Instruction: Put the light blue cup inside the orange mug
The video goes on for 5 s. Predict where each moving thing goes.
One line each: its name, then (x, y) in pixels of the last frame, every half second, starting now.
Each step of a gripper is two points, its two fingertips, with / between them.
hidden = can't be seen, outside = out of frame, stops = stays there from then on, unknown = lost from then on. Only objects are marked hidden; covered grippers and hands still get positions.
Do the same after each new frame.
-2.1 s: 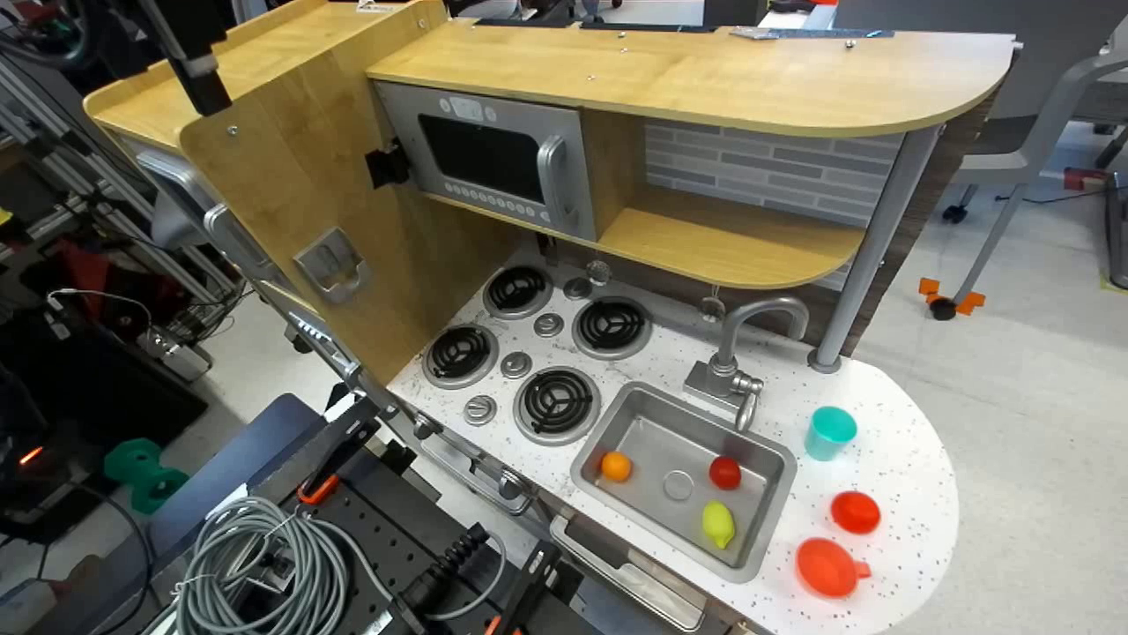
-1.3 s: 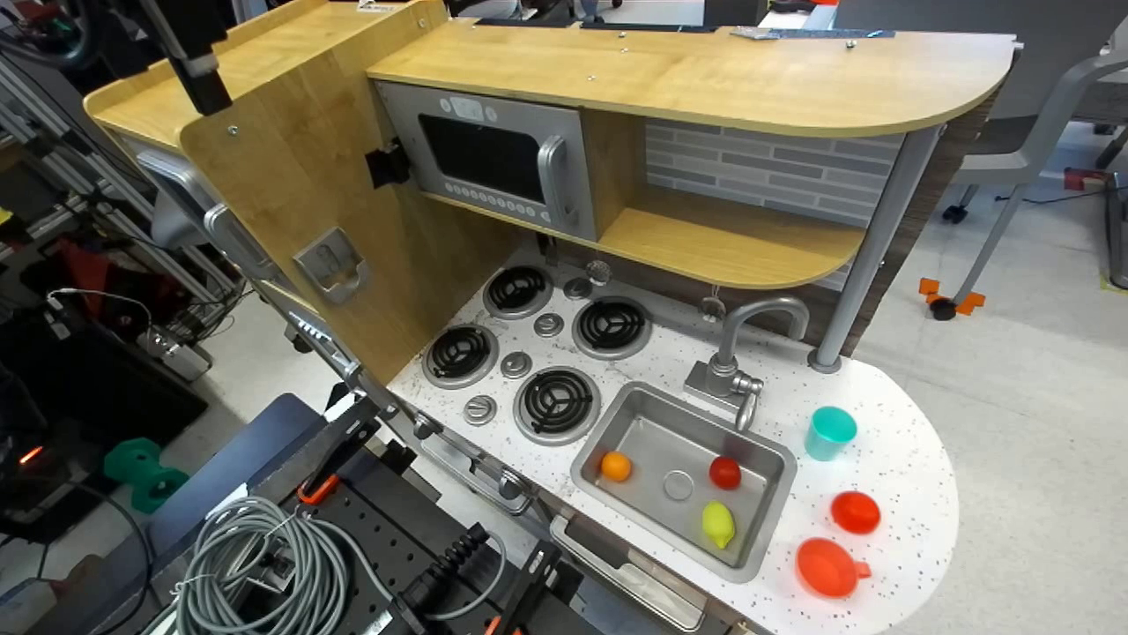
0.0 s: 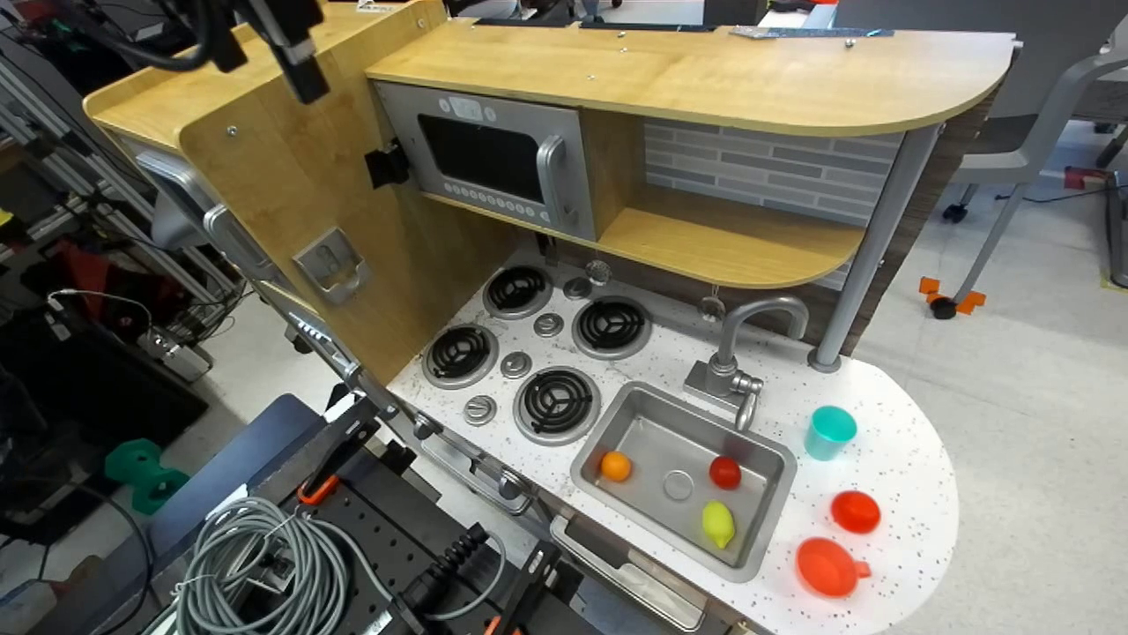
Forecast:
black two-finger gripper: (229, 67)/(310, 99) (383, 100)/(480, 138) (518, 126)/(633, 167) (642, 166)/(780, 209) (735, 253)/(891, 301) (806, 339)/(961, 389) (850, 397)/(989, 447) (856, 414)/(974, 462) (847, 416)/(953, 461) (842, 421)/(943, 466) (842, 431)/(939, 471)

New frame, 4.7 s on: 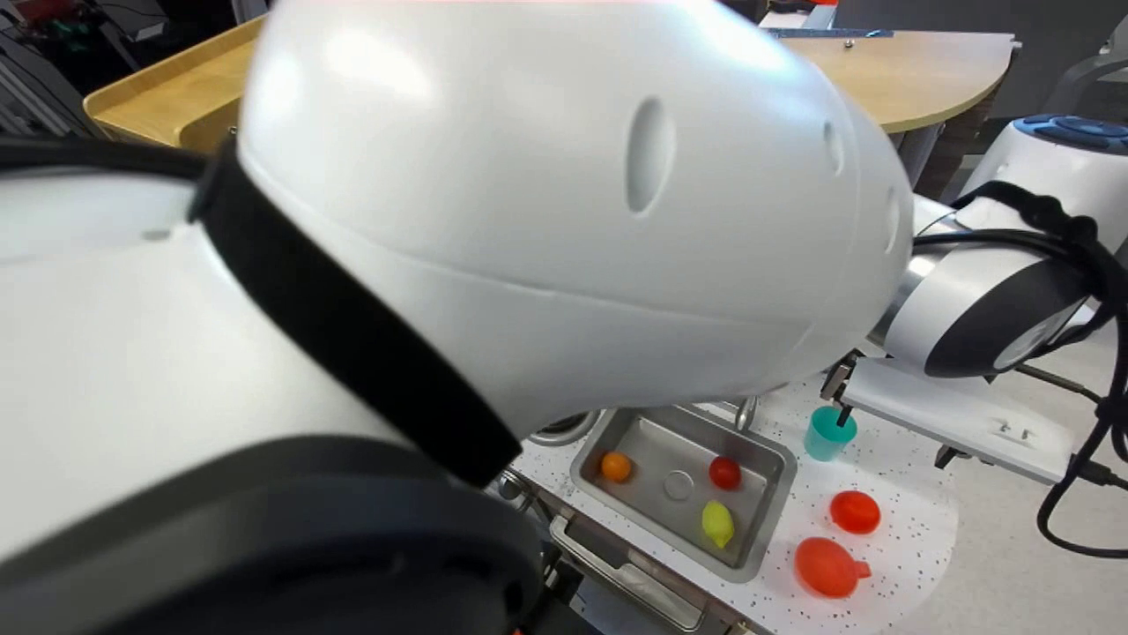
light blue plastic cup: (830, 432) (830, 432) (830, 432) (835, 439) (878, 431) (920, 425) (921, 455) (918, 489) (861, 569) (833, 590) (825, 577)
black two-finger gripper: (841, 423)/(939, 467) (842, 434)/(937, 473) (828, 437)/(902, 474) (847, 444)/(871, 455) (891, 436)/(909, 444) (935, 429)/(949, 436) (941, 460)/(956, 469) (942, 495)/(958, 505) (882, 581)/(898, 590) (852, 601)/(868, 609) (844, 587)/(860, 596)

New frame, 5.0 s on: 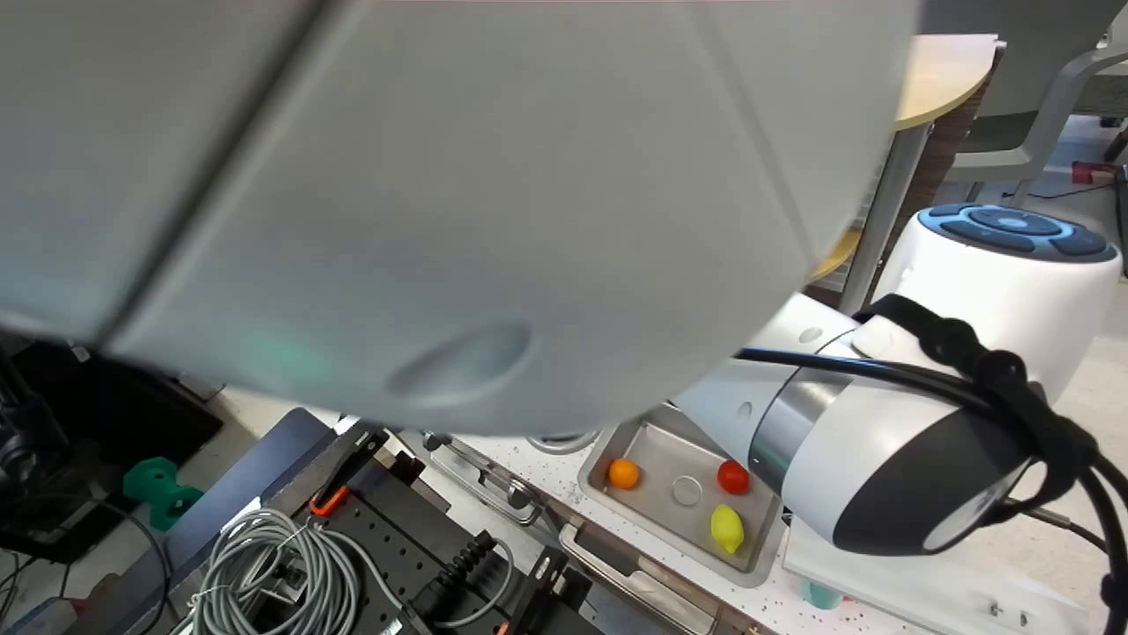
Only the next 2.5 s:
light blue plastic cup: (825, 577) (846, 575) (853, 570) (841, 571) stops
black two-finger gripper: (844, 587)/(860, 596) (866, 586)/(882, 595) (872, 580)/(886, 589) (853, 574)/(880, 587) (830, 550)/(894, 577) (816, 496)/(913, 537)

